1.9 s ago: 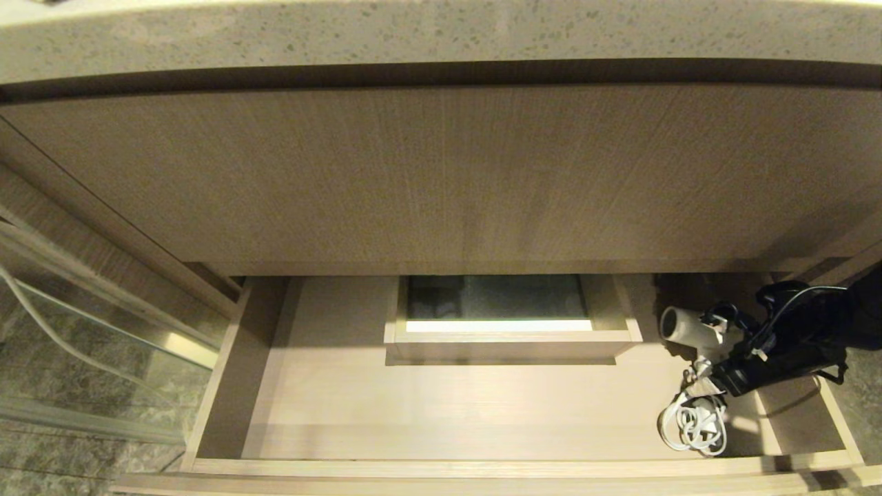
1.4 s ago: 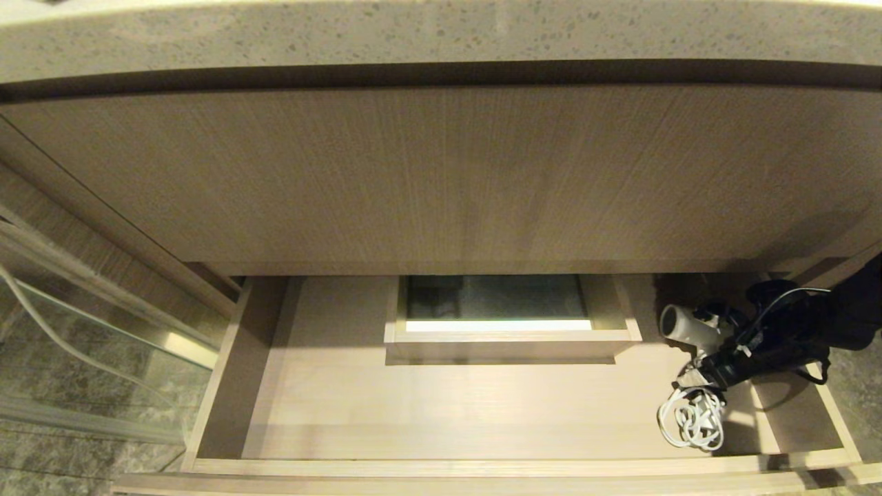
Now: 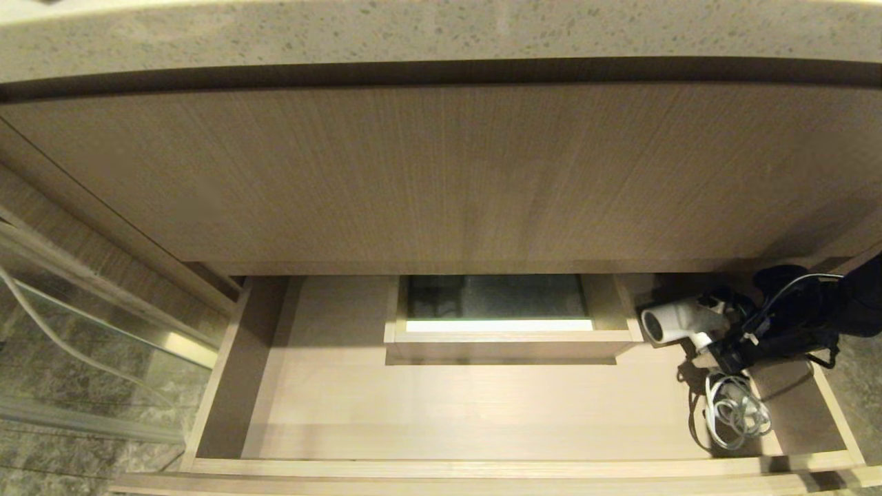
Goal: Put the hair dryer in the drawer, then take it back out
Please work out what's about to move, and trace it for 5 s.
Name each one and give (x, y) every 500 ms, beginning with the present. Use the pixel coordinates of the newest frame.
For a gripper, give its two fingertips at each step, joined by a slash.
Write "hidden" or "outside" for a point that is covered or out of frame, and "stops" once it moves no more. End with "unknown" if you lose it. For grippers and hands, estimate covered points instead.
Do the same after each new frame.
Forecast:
white hair dryer with cord: (711, 358) (714, 359) (718, 360) (718, 360) (721, 367) (720, 371) (725, 374) (730, 375) (736, 375) (741, 376) (747, 376)
robot's right gripper: (695, 361)/(712, 354) (700, 357)/(716, 348) (701, 351)/(718, 343) (701, 348)/(717, 339) (707, 360)/(722, 350) (708, 375)/(722, 364) (716, 379)/(730, 368) (722, 378)/(735, 366) (733, 389)/(744, 375) (740, 386)/(751, 372) (741, 379)/(751, 363)

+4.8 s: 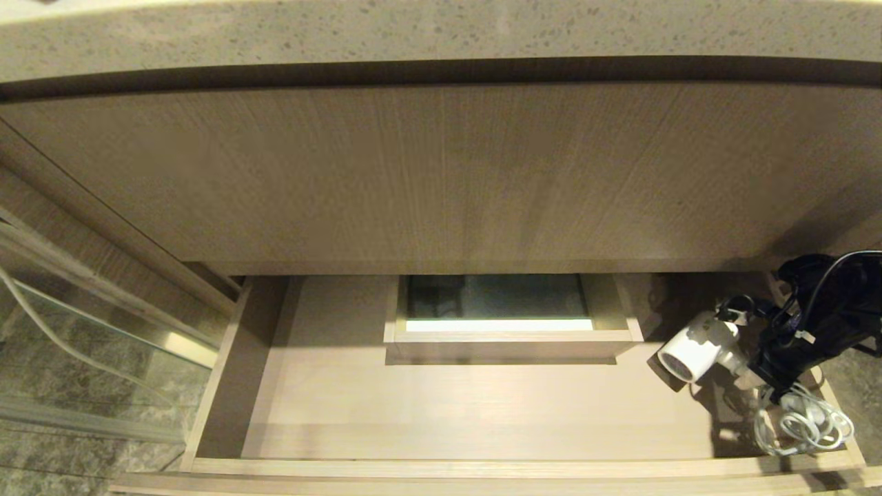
white hair dryer with cord: (744, 376) (752, 376) (761, 377) (769, 378) (775, 379) (781, 377) (787, 373) (806, 366) (830, 366) (848, 364) (854, 361)
robot's right gripper: (740, 381)/(751, 366) (747, 379)/(756, 363) (759, 384)/(767, 366) (769, 384)/(775, 365) (779, 389)/(784, 369) (789, 389)/(794, 367) (799, 385)/(803, 362) (818, 371)/(822, 346) (868, 387)/(870, 359) outside outside

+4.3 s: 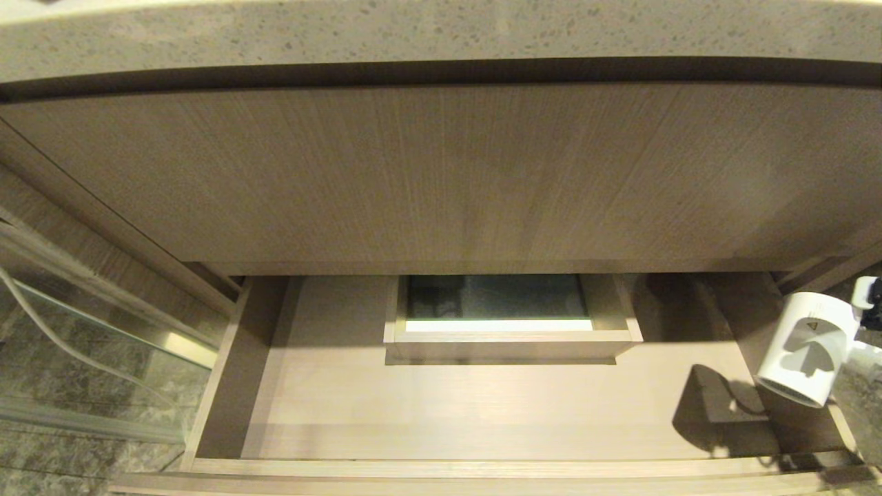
white hair dryer with cord: (846, 365) (852, 362) (859, 357) (867, 349) (871, 345) (870, 343) (870, 341) (870, 335) (871, 329) (872, 326) (873, 319)
wide light wood drawer: (515, 383) (515, 383) (515, 383) (515, 383) (514, 384) (510, 386) (507, 392) (505, 402) (502, 407) (499, 409) (500, 426)

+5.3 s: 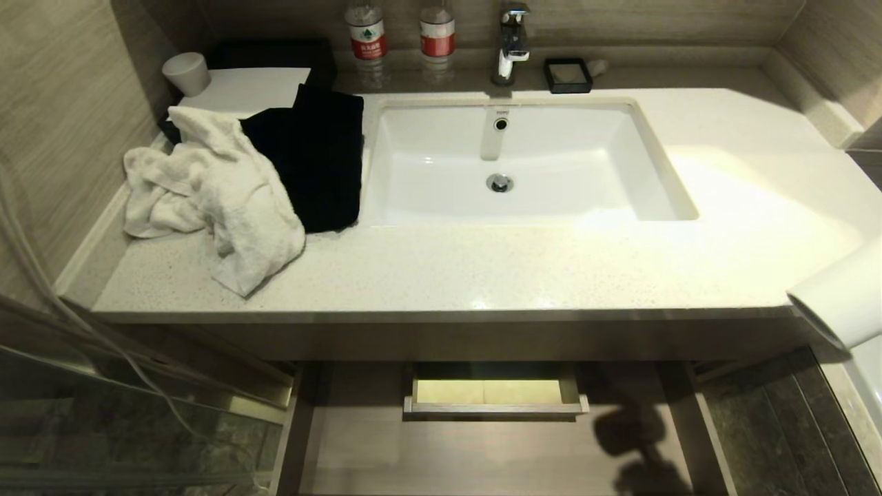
white hair dryer with cord: (874, 313) (877, 309) (878, 290) (865, 255) (848, 248) stops
wide light wood drawer: (500, 442) (503, 468) (504, 479) stops
robot's right gripper: outside outside outside outside (864, 265)/outside (863, 262)/outside outside outside outside outside outside

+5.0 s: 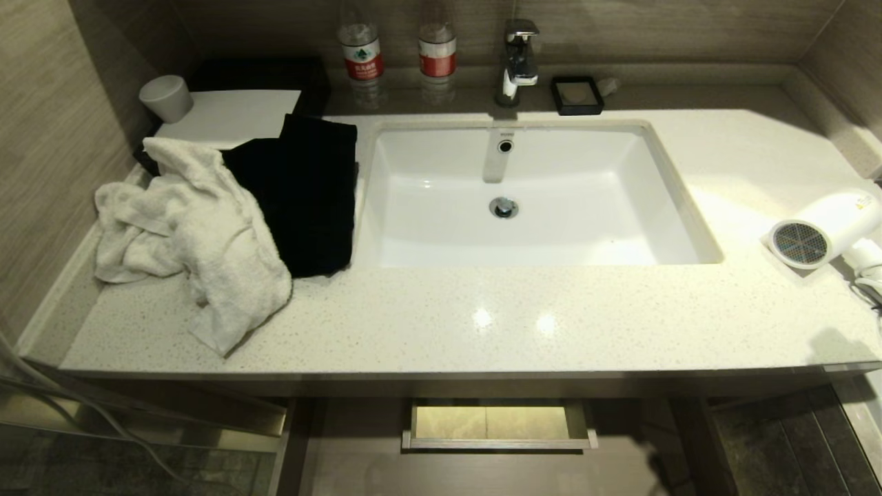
white hair dryer with cord: (848, 249) (842, 244) (836, 238) (817, 211) (793, 178) (773, 152) (767, 129) (787, 98) (816, 57) (845, 32) (859, 36)
wide light wood drawer: (504, 479) (504, 473) (503, 466) (500, 436) (497, 399) (495, 371) (494, 354) (497, 348) (500, 343) (505, 347) (507, 358)

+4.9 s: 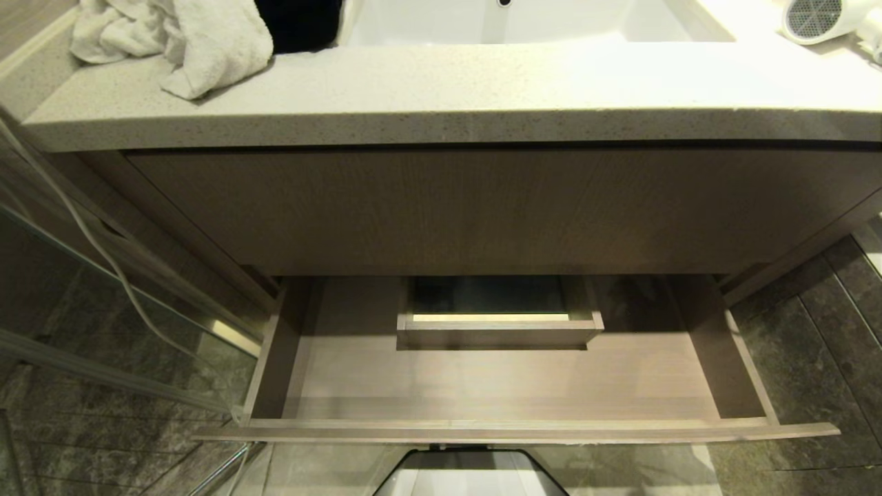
wide light wood drawer: (507, 358) (507, 360) (507, 360) (507, 360) (507, 360) (507, 360) (507, 360) (507, 360) (507, 354) (506, 342) (506, 329)
robot's right gripper: outside outside outside outside outside outside (807, 485)/(807, 484) (784, 466)/(784, 466) (774, 453)/(775, 452) (769, 443)/(769, 442) (752, 407)/(753, 407)

